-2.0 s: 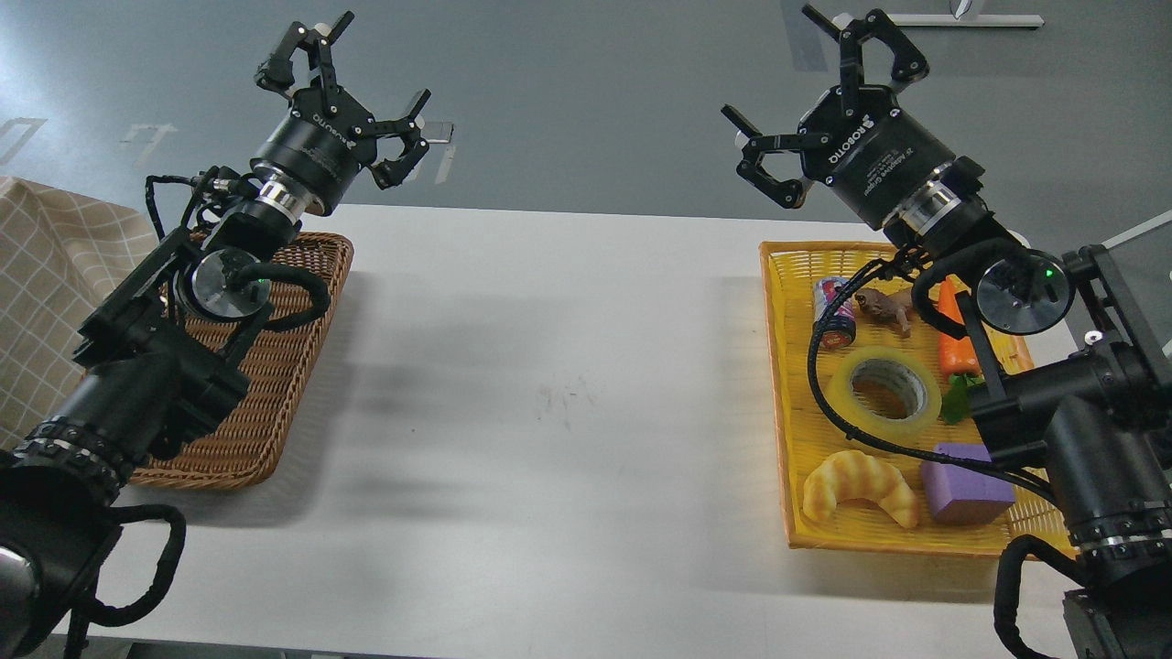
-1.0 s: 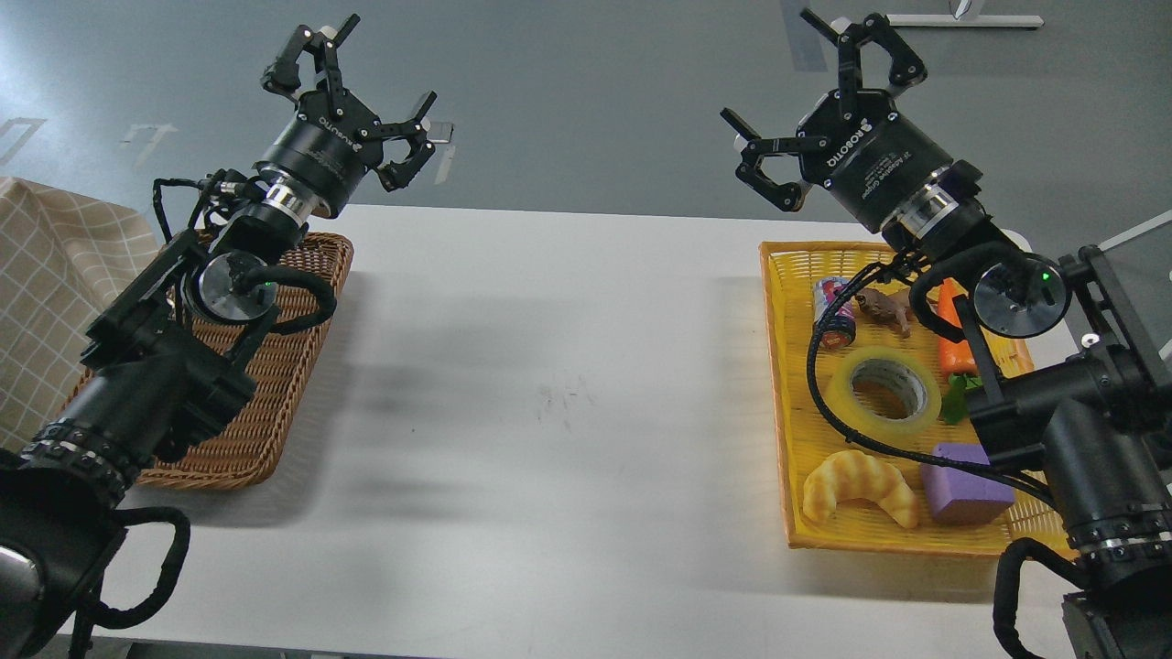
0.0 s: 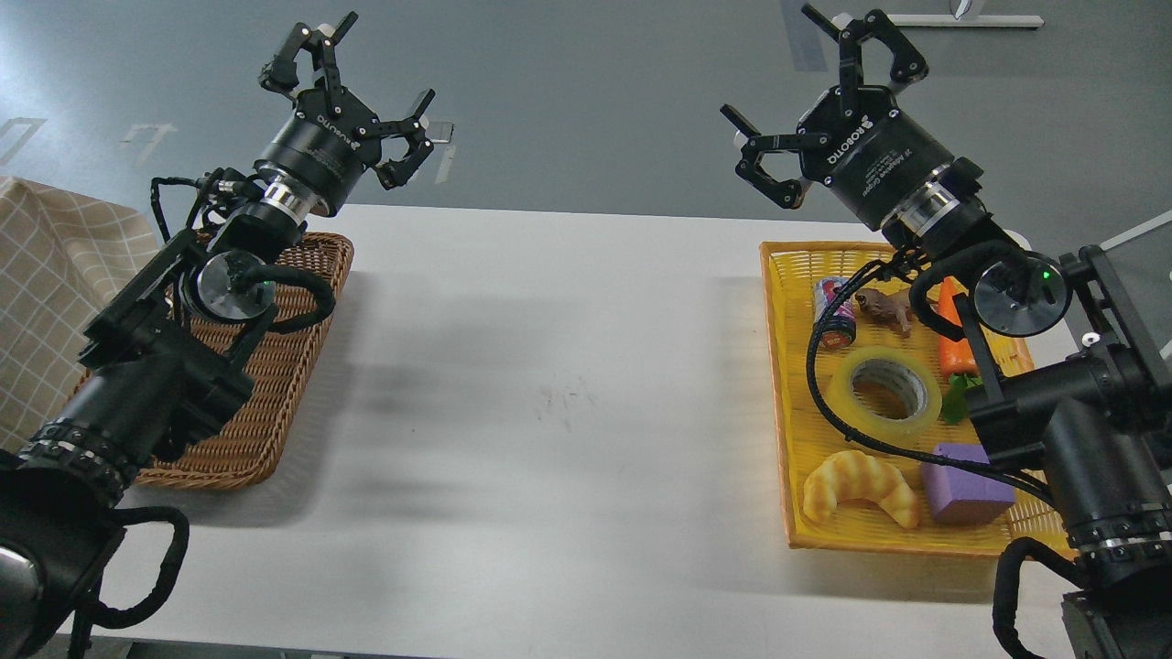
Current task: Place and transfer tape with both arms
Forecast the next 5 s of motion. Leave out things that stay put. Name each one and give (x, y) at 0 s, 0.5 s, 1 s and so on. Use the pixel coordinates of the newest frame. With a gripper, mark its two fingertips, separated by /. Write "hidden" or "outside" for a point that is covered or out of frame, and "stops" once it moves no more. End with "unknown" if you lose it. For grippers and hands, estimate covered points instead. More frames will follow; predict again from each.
robot's right gripper: (807, 7)/(731, 98) (807, 6)/(731, 97) (807, 7)/(731, 97) (806, 10)/(731, 100) (775, 90)/(727, 184) (821, 155)/(812, 238) (871, 227)/(922, 268) (939, 286)/(1010, 311) (956, 270)/(1028, 296) (963, 266)/(1036, 291) (968, 350)/(1050, 364)

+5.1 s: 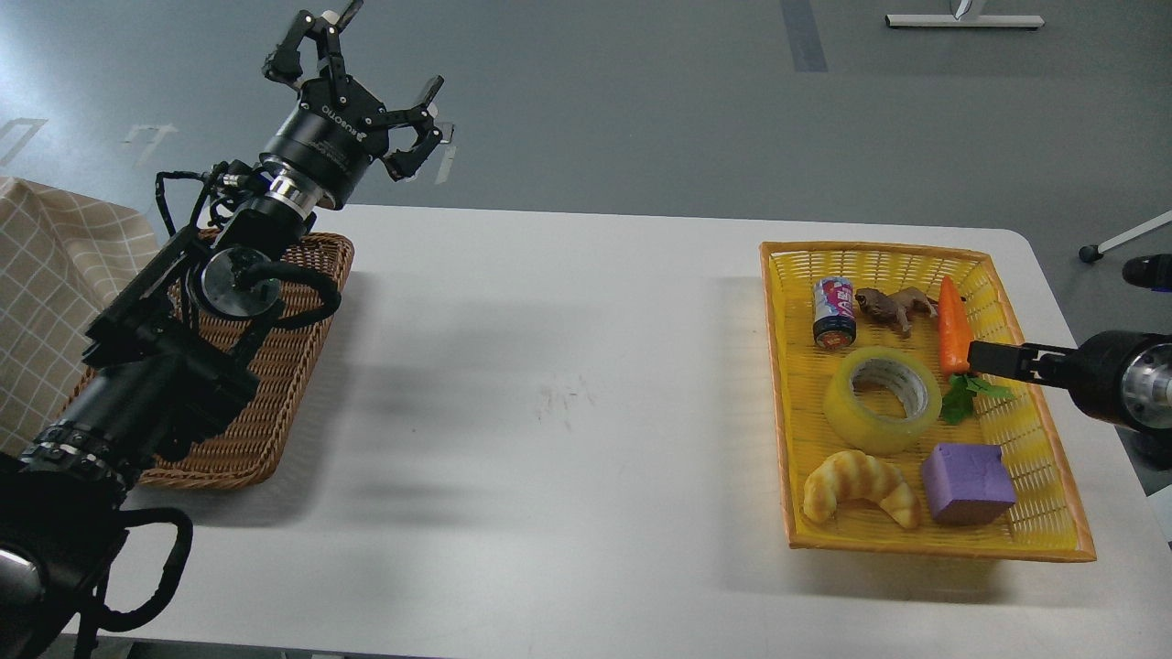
yellow tape roll: (883, 399) (883, 399) (883, 399) (883, 399) (883, 399) (883, 399) (882, 380) (881, 319) (842, 256) (702, 221) (608, 284)
robot's left gripper: (355, 4)/(430, 75) (355, 1)/(431, 71) outside/(427, 70) outside/(426, 68) outside/(426, 69) outside/(425, 68) outside/(427, 67) outside/(431, 66) outside/(432, 61) outside/(424, 59) outside/(419, 58)
robot's right gripper: (969, 354)/(1052, 365) (939, 346)/(1021, 350) (902, 361)/(980, 360) (898, 377)/(970, 376) (896, 378)/(947, 378) (892, 386)/(939, 386) (922, 394)/(922, 394) (915, 330)/(915, 330) (880, 244)/(880, 244) (732, 210)/(732, 210) (634, 268)/(634, 268)

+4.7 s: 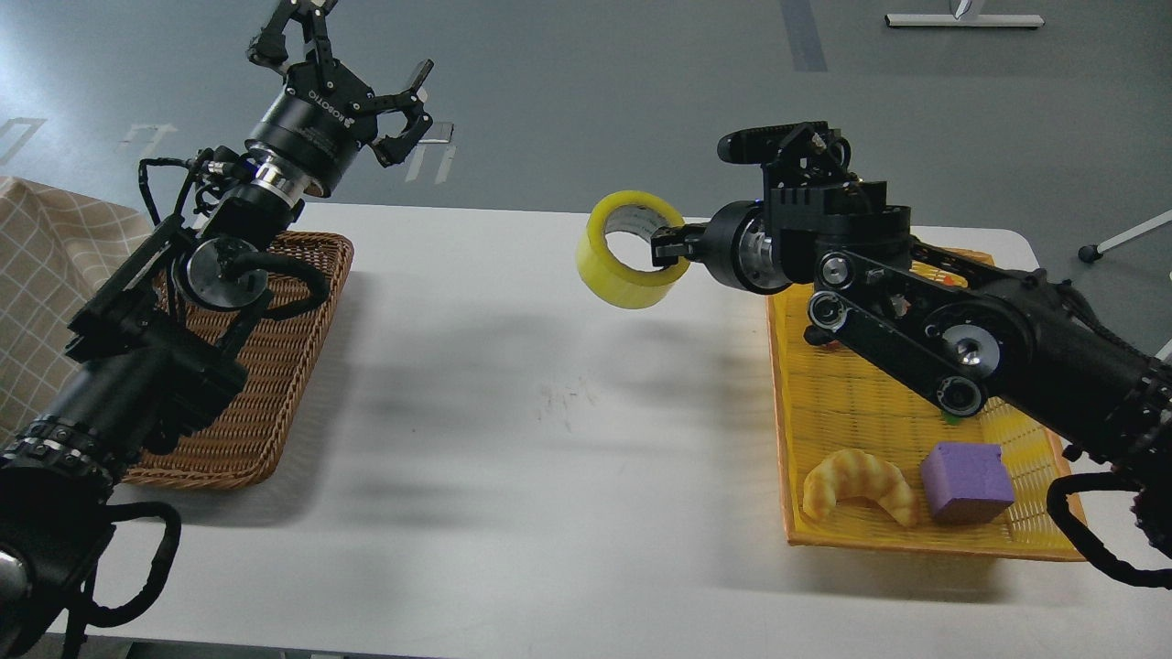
yellow tape roll: (634, 249) (582, 318) (575, 362) (588, 375) (594, 384) (597, 393) stops
robot's right gripper: (671, 238)/(671, 238) (615, 302)/(615, 302) (606, 349)/(606, 349) (618, 361)/(618, 361) (626, 371)/(626, 371) (617, 382)/(639, 376) (598, 386)/(662, 370) (604, 329)/(673, 320) (716, 180)/(784, 199) (849, 18)/(860, 102) outside/(935, 5)

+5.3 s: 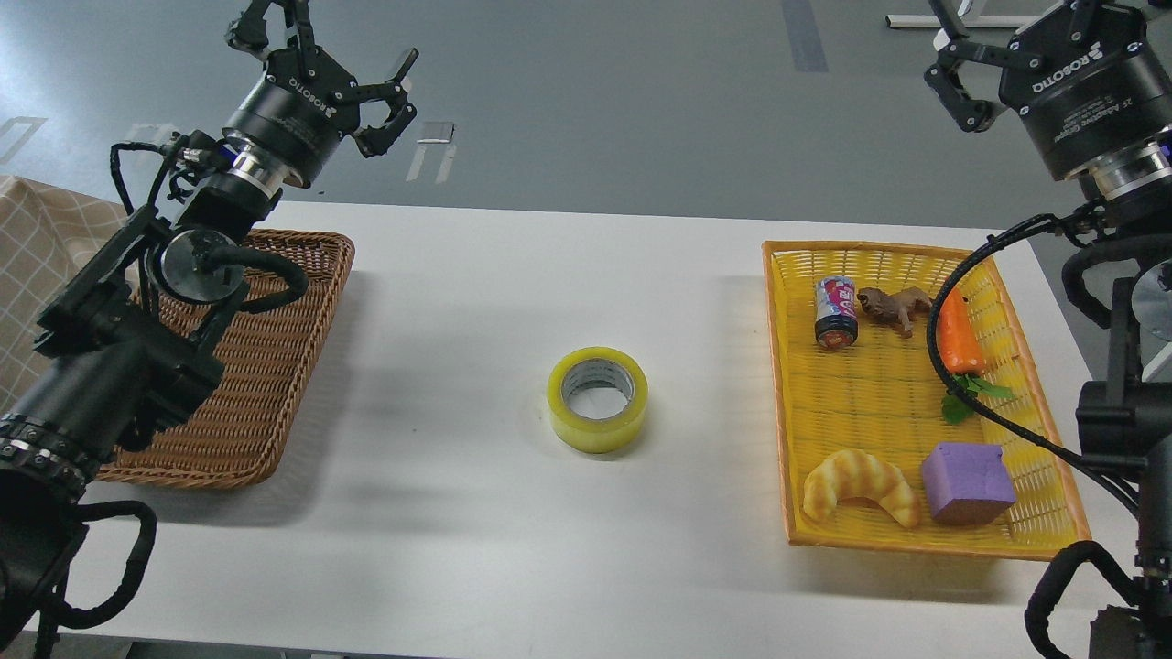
robot's left gripper: outside/(405, 46) outside/(410, 50) outside/(417, 56) (366, 23)/(436, 97) (393, 60)/(453, 133) (403, 41)/(459, 122) (489, 44)/(502, 125) (550, 121)/(529, 174) (546, 154)/(516, 199) (558, 220)/(507, 241) (562, 275)/(502, 260)
robot's right gripper: outside outside/(945, 37) outside/(849, 55) outside/(829, 61) (925, 17)/(827, 83) (929, 22)/(829, 89) (938, 28)/(837, 93) (936, 33)/(836, 96) (935, 46)/(837, 108) (935, 55)/(837, 116) (936, 57)/(839, 118)

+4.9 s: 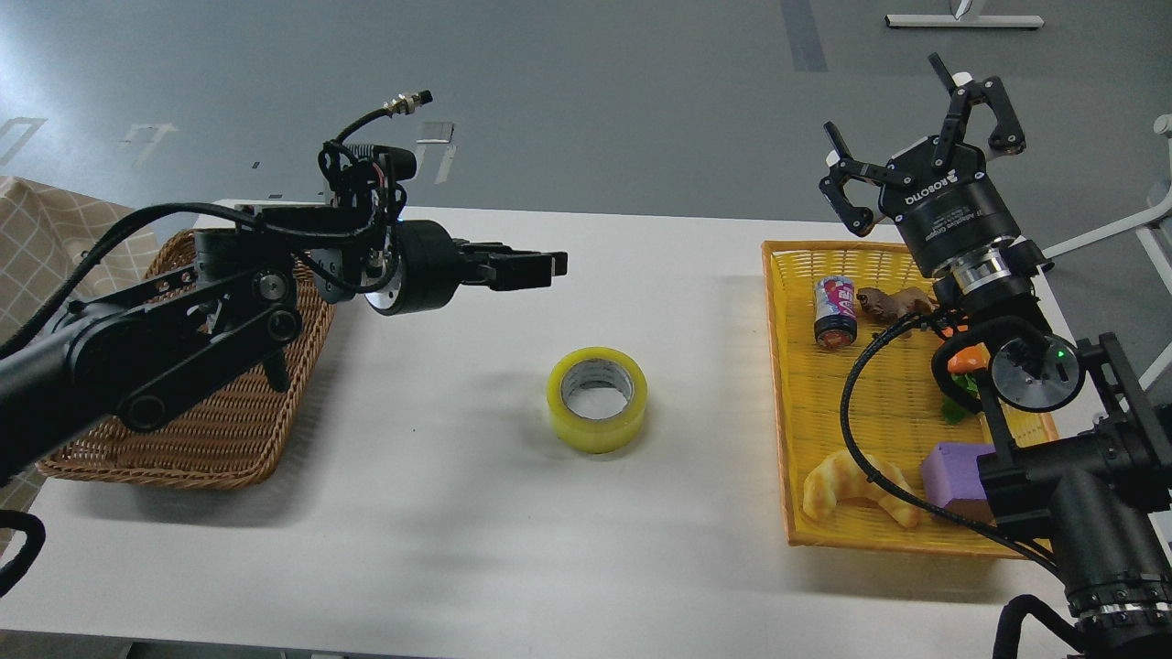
yellow tape roll: (597, 399) (597, 399) (597, 399) (597, 399) (597, 399) (597, 399) (597, 399) (597, 399) (597, 393) (591, 349) (549, 261)
robot's left gripper: (564, 254)/(505, 249) (544, 289)/(482, 263) (596, 307)/(534, 280) (597, 354)/(537, 323) (618, 353)/(556, 322) (614, 373)/(553, 341) (618, 375)/(560, 345) (605, 389)/(562, 364) (577, 371)/(577, 371) (568, 320)/(568, 320) (526, 233)/(526, 233)
robot's right gripper: (935, 57)/(837, 118) (944, 60)/(847, 121) (974, 66)/(875, 126) (977, 85)/(879, 143) (977, 92)/(881, 149) (978, 93)/(882, 150) (986, 93)/(888, 149) (990, 96)/(892, 152) (991, 100)/(893, 155) stops

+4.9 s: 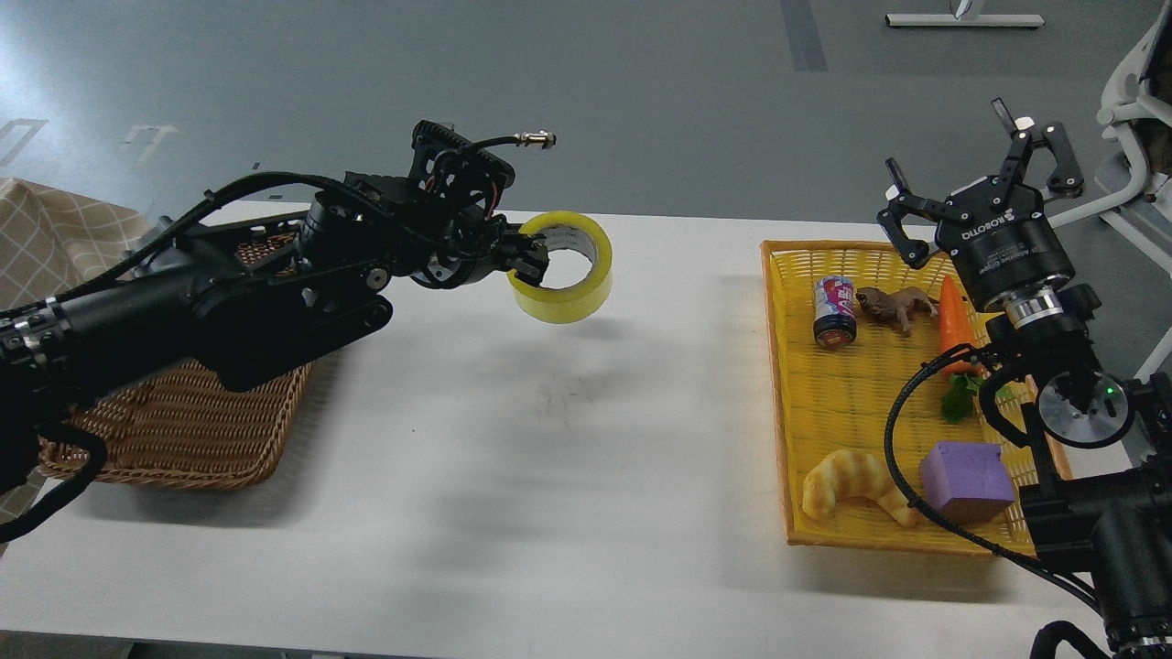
yellow tape roll: (560, 267) (447, 207) (323, 194) (240, 255) (197, 321) (205, 336) (216, 345) (216, 346) stops
robot's left gripper: (533, 238)/(533, 238) (424, 183)/(424, 183) (282, 166)/(282, 166) (189, 229)/(189, 229) (156, 301)/(156, 301) (168, 327)/(168, 327) (180, 333)/(180, 333) (178, 336)/(178, 336) (199, 332)/(153, 333) (213, 303)/(156, 313) (214, 126)/(181, 182)

